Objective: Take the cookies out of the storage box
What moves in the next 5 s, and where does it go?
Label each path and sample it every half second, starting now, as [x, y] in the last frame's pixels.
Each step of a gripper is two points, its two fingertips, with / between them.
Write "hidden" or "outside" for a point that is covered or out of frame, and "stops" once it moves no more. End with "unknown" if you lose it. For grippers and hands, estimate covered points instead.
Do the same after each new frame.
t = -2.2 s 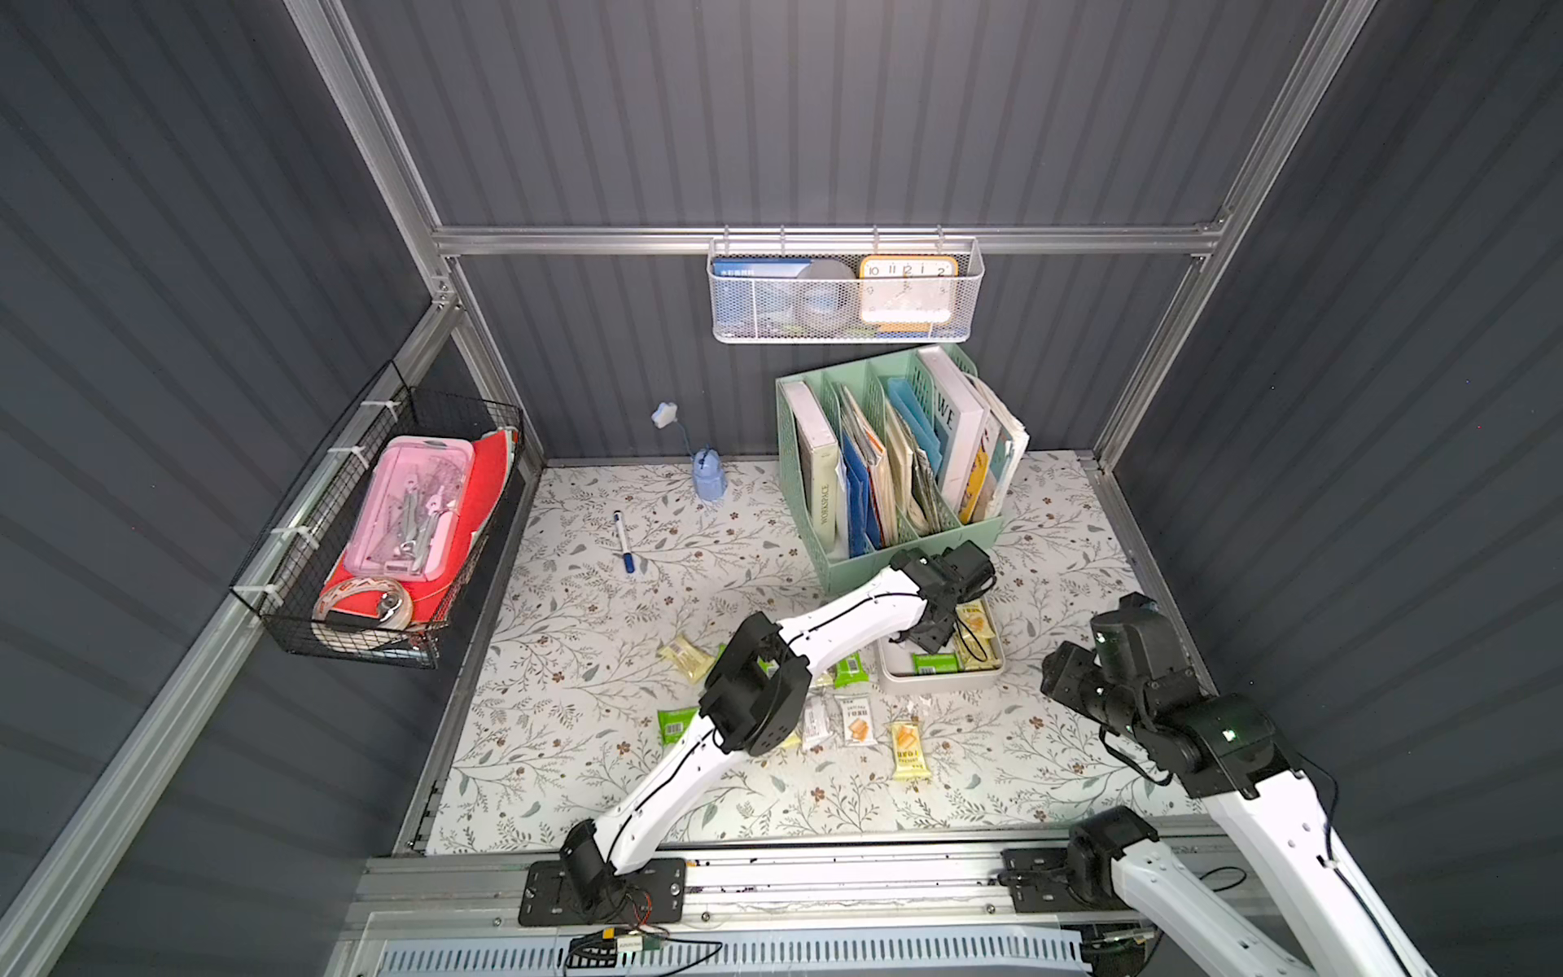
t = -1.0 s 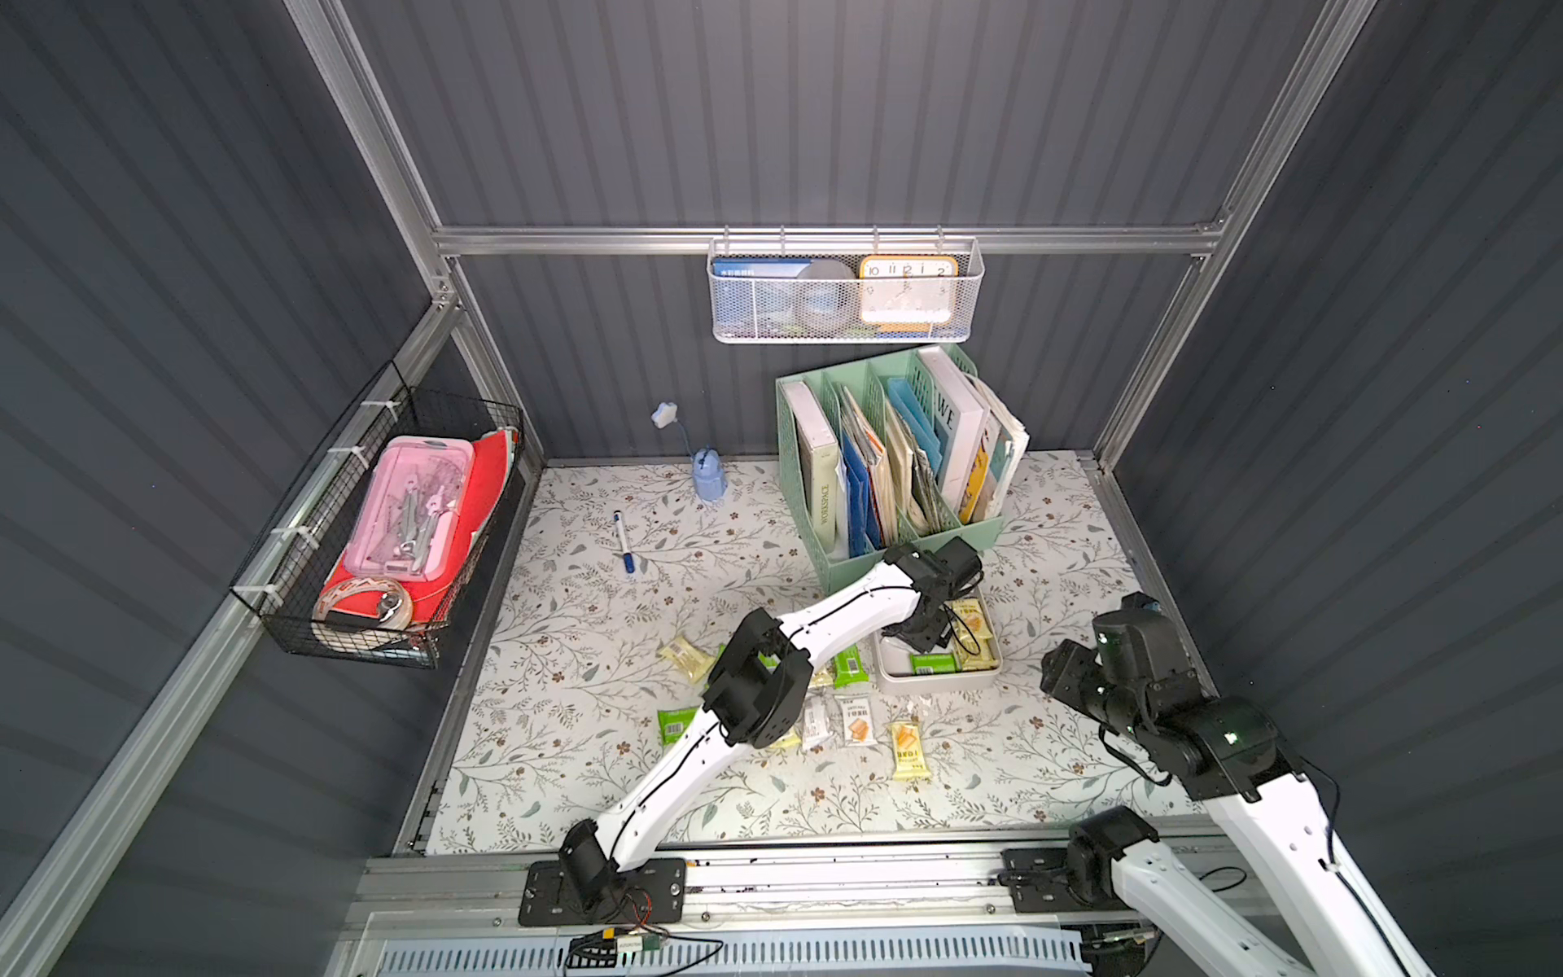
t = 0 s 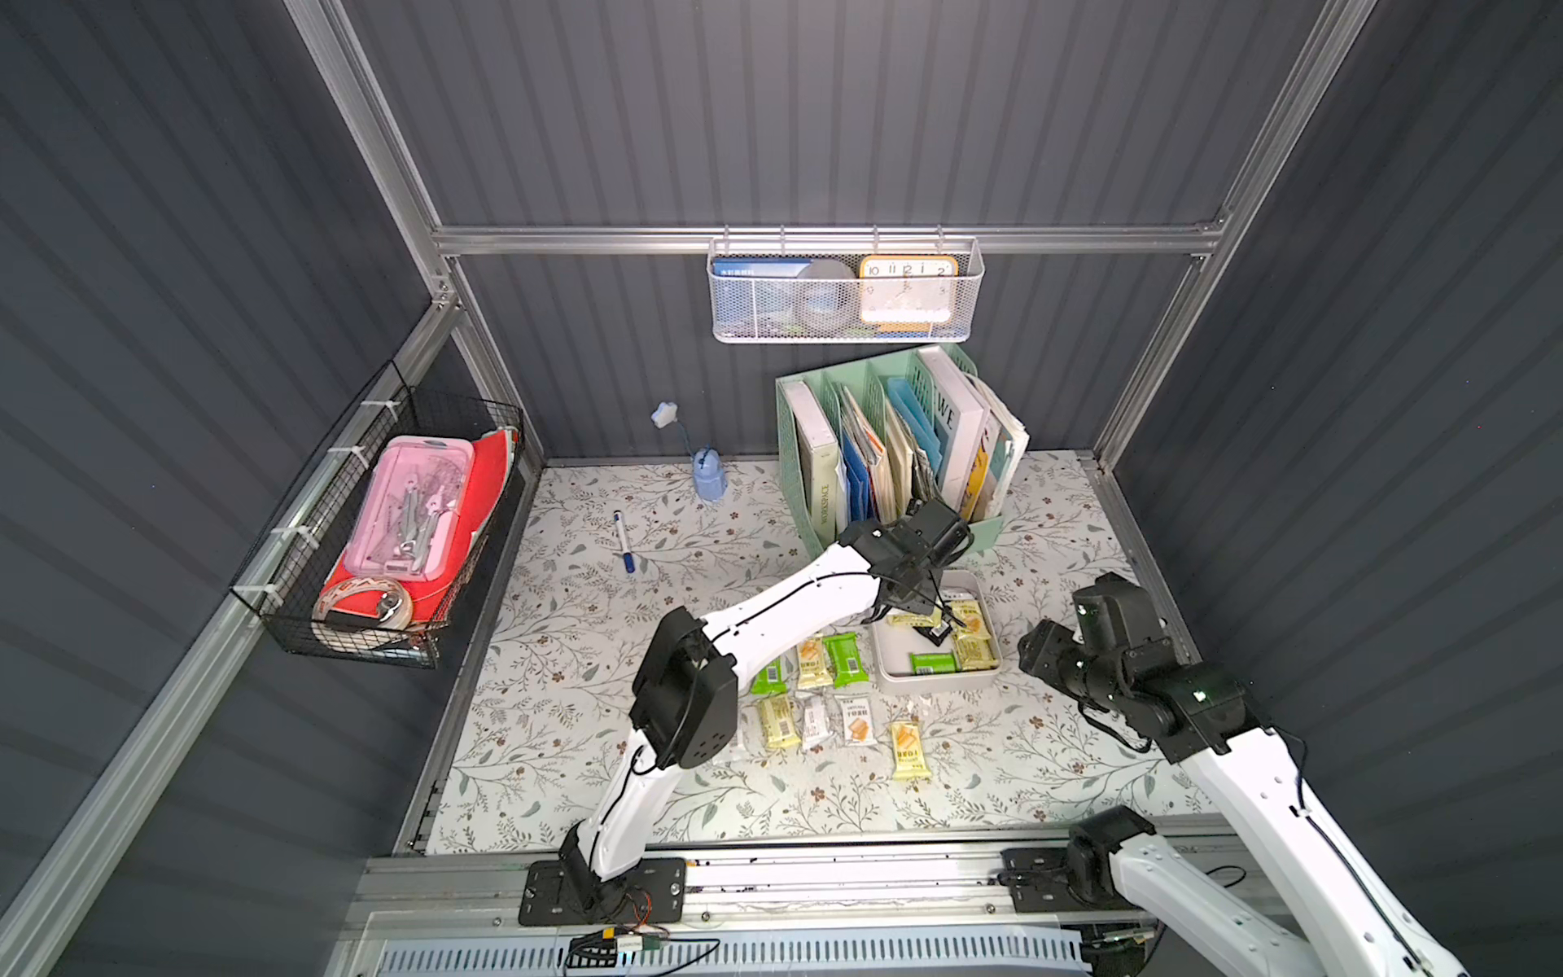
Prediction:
robot's left gripper: [896, 586]/[914, 593] [816, 614]/[836, 615] [774, 596]/[791, 595] [773, 602]/[808, 605] [772, 573]/[808, 557] [752, 602]/[780, 575] [747, 607]/[774, 578] stops
robot's right gripper: [1020, 643]/[1055, 662] [1010, 639]/[1044, 658] [1000, 639]/[1033, 658] [1003, 637]/[1035, 656] [956, 627]/[988, 639] [943, 606]/[976, 606] [943, 627]/[974, 625] [932, 610]/[966, 614] [933, 618]/[966, 628] [930, 615]/[953, 623] [914, 625]/[946, 636]

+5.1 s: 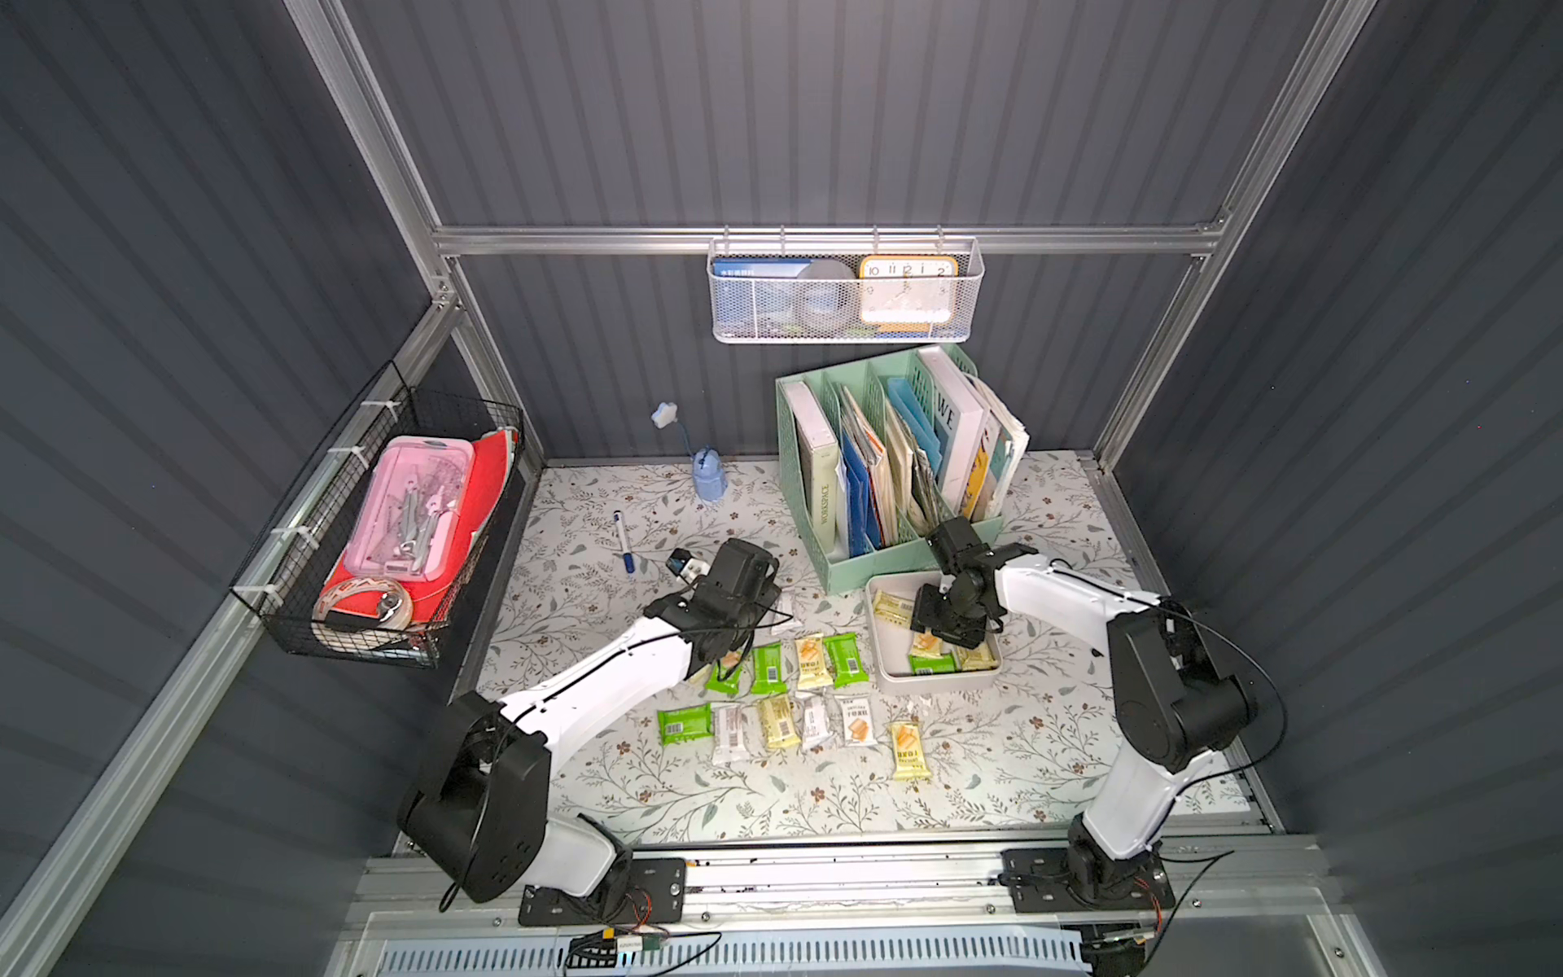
yellow cookie packet: [906, 613] [906, 613] [906, 613] [908, 613] [858, 617] [812, 619] [771, 620] [736, 620] [733, 620] [733, 620] hidden
robot's left gripper: [742, 609]/[765, 582] [742, 609]/[764, 582] [747, 612]/[769, 585] [740, 612]/[761, 585] [687, 616]/[706, 586] [634, 650]/[653, 616] [629, 663]/[649, 628] [634, 663]/[653, 628] [642, 651]/[660, 617] [690, 627]/[713, 600] [776, 605]/[803, 582]
robot's right gripper: [912, 628]/[944, 639] [916, 638]/[940, 644] [918, 635]/[935, 639] [926, 613]/[939, 616] [857, 602]/[867, 604] [760, 610]/[770, 611] [729, 608]/[738, 609] [722, 612]/[742, 614] [734, 589]/[762, 590] [849, 604]/[878, 608] [917, 615]/[949, 610]

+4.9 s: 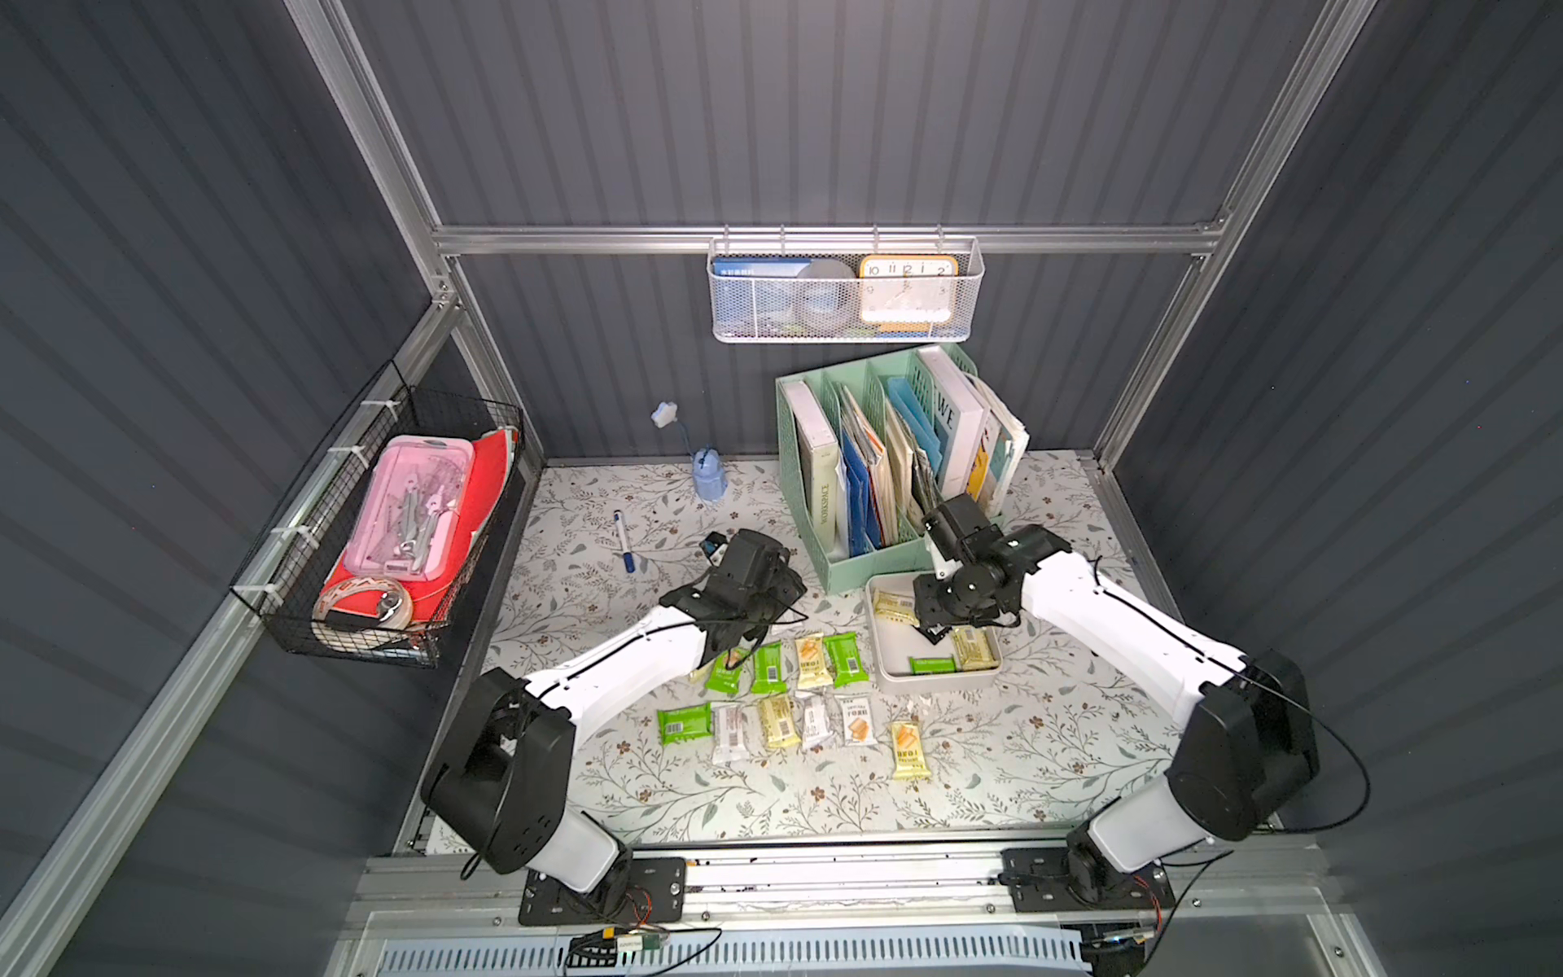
robot's right gripper: [916, 614]/[948, 612] [935, 634]/[968, 630] [952, 644]/[986, 642] [957, 650]/[990, 649] [941, 644]/[976, 644] [941, 649]/[977, 650] [945, 650]/[969, 651] [951, 646]/[973, 646] [947, 635]/[969, 634] [910, 677]/[933, 672] [869, 747]/[892, 739]

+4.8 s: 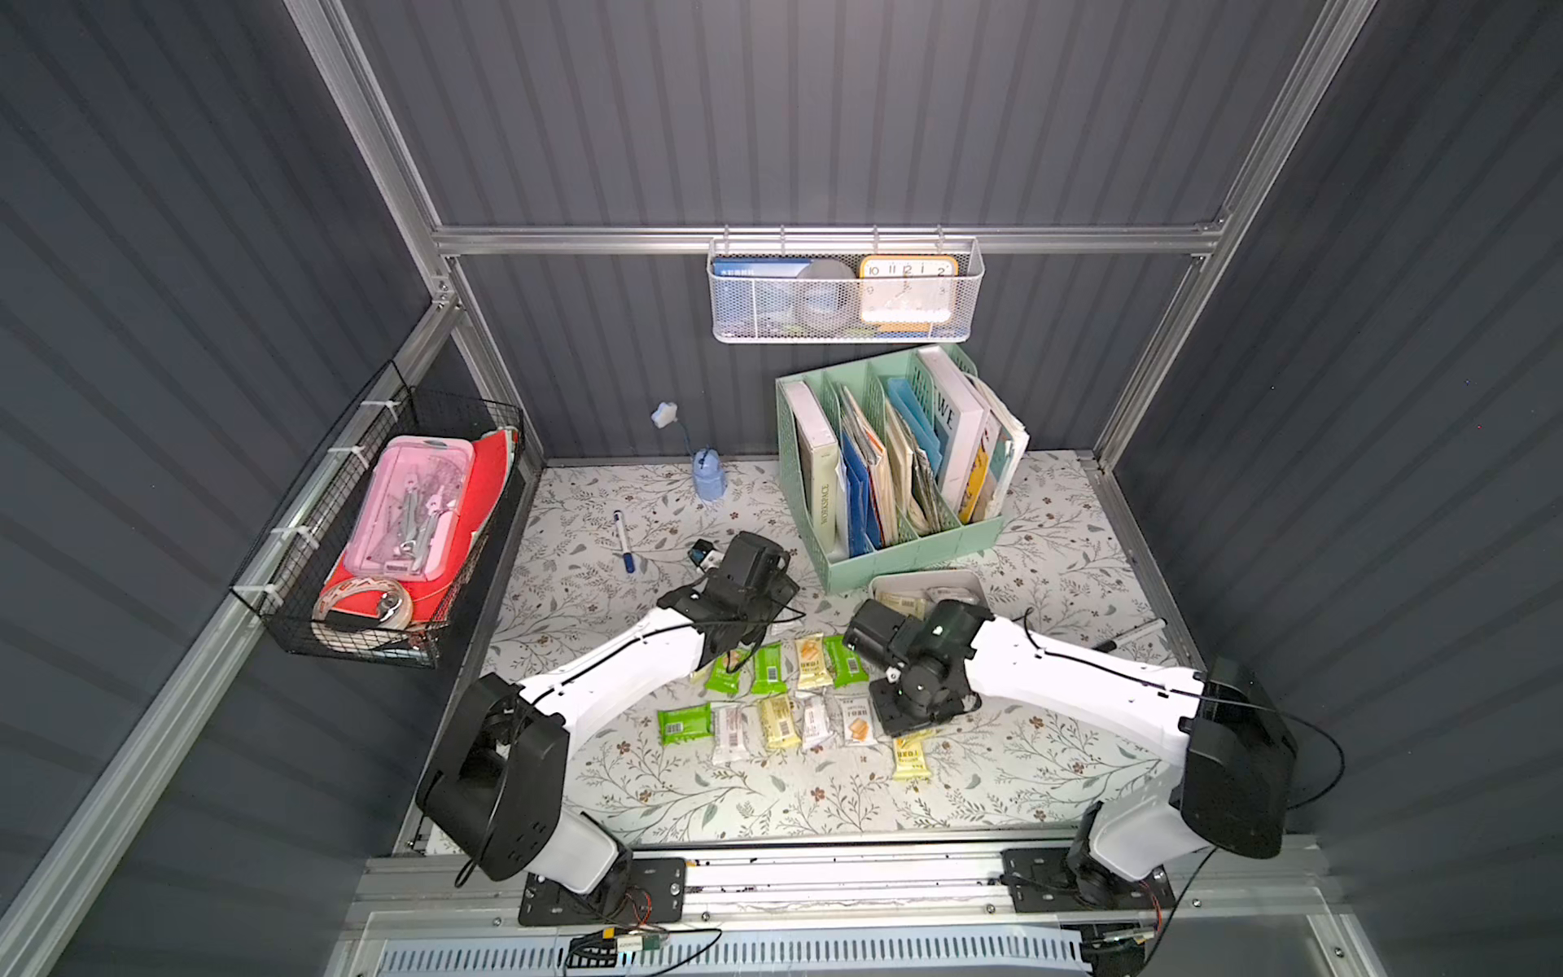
robot's left gripper: [763, 606]/[787, 580] [753, 610]/[778, 583] [750, 613]/[774, 586] [750, 612]/[776, 586] [788, 586]/[820, 570] [884, 575]/[922, 585] [917, 597]/[951, 621] [932, 598]/[964, 622] stops
robot's right gripper: [891, 724]/[914, 717] [858, 764]/[881, 756] [853, 778]/[882, 768] [850, 739]/[884, 730] [929, 648]/[964, 654] [1016, 646]/[1051, 662] [1049, 665]/[1086, 683] stops

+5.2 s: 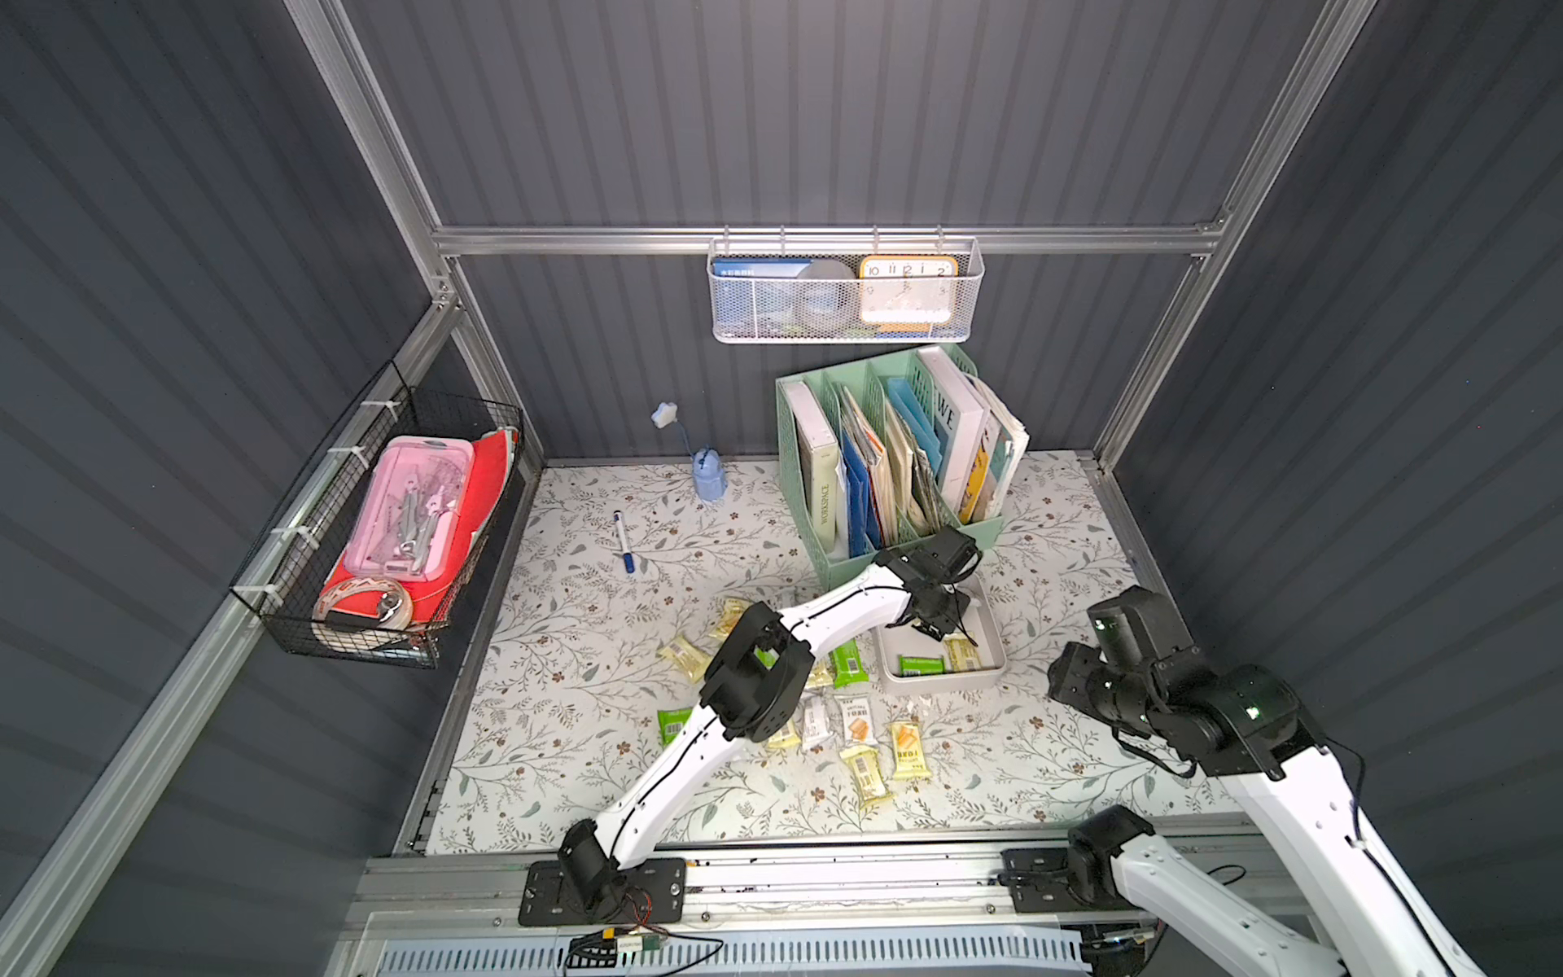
black cookie packet: [943, 623] [938, 625] [940, 613] [918, 616] [838, 683] [764, 759] [772, 777] [784, 782] stops
robot's left gripper: [940, 607]/[959, 620] [935, 613]/[954, 624] [945, 594]/[965, 604] [917, 597]/[939, 607] [821, 658]/[845, 665] [748, 735]/[772, 739] [768, 762]/[791, 771] [778, 762]/[805, 777] [794, 710]/[829, 726] [779, 589]/[820, 584] [725, 616]/[757, 595]
robot's right gripper: [1050, 670]/[1087, 688] [1050, 670]/[1087, 688] [1049, 670]/[1087, 688] [1045, 667]/[1082, 684] [1029, 660]/[1065, 677] [1018, 659]/[1053, 675] [1016, 659]/[1052, 675] [1019, 658]/[1054, 675] [1017, 658]/[1053, 674] [963, 637]/[997, 647] [905, 610]/[935, 597]

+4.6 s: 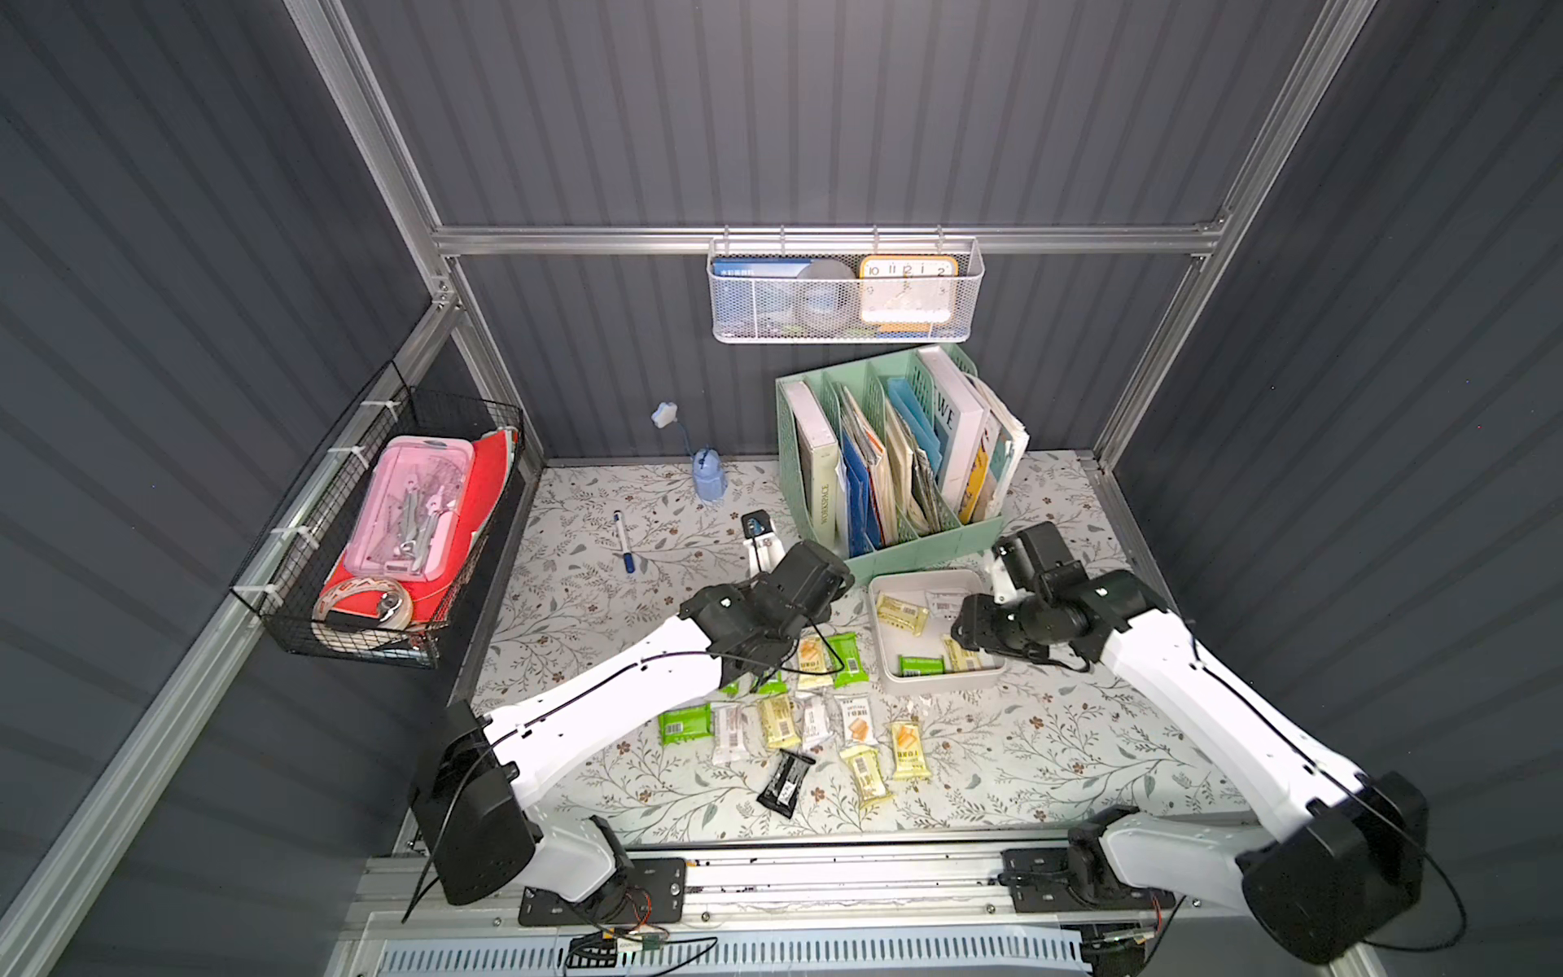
yellow cookie packet: [904, 616] [904, 616] [904, 616] [904, 616] [904, 616] [904, 616] [905, 613] [911, 610] [920, 615] [923, 682] [932, 717]
robot's left gripper: [772, 588]/[811, 579] [721, 619]/[753, 596] [713, 637]/[742, 610] [714, 652]/[741, 624] [713, 654]/[739, 625] [709, 655]/[734, 626] [703, 652]/[728, 624] [701, 650]/[725, 622] [703, 648]/[728, 621] [714, 646]/[738, 619] [717, 647]/[741, 620]
robot's right gripper: [951, 633]/[985, 639] [899, 609]/[928, 594] [890, 620]/[909, 603] [888, 620]/[906, 602] [892, 628]/[910, 610] [890, 624]/[904, 608] [896, 623]/[907, 610] [912, 629]/[924, 616] [916, 630]/[931, 619] [918, 699]/[934, 692] [941, 745]/[958, 742]

